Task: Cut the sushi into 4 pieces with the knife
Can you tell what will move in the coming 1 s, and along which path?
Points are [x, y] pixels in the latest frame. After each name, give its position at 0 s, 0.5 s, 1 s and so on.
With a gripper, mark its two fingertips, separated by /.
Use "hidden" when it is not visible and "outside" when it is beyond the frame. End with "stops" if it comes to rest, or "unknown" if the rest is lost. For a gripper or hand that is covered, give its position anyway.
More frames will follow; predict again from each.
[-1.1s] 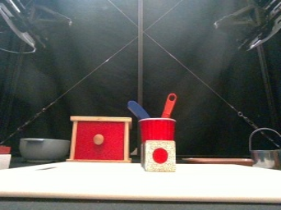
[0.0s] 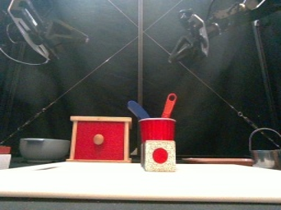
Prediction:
left gripper: [87, 40]/[58, 59] [84, 47]/[55, 64] [82, 51]/[54, 67]
right gripper: [170, 61]/[173, 58] [166, 88]/[162, 80] [165, 104]/[163, 98]

